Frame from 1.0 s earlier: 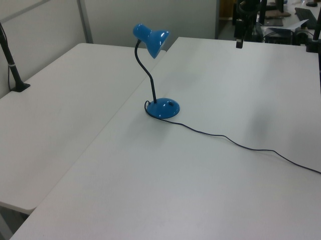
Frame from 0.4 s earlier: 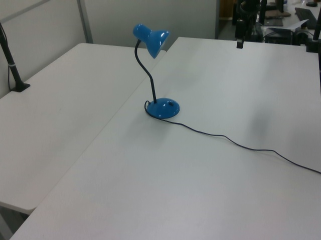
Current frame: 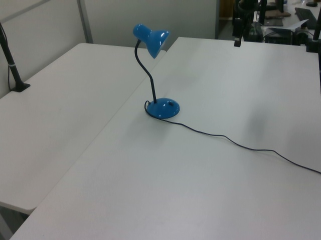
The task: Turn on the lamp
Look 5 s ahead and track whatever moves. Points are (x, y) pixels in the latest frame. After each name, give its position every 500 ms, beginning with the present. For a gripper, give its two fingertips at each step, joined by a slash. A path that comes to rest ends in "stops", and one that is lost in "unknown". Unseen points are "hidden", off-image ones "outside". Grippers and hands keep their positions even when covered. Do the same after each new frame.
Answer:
gripper: (245, 38)/(237, 46) (240, 45)/(235, 52) (218, 57)/(218, 57) (194, 72)/(194, 72) (182, 85)/(182, 85) (176, 94)/(176, 95) (170, 100)/(170, 100) (170, 101)/(170, 101) (169, 103)/(169, 103) (167, 103)/(167, 103) (165, 93)/(165, 93)

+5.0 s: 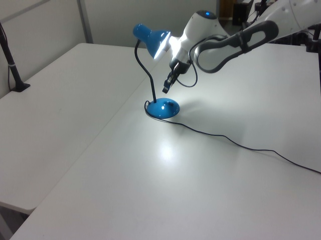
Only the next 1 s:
gripper: (165, 92)/(165, 92) (185, 78)/(185, 78) (207, 68)/(203, 71)

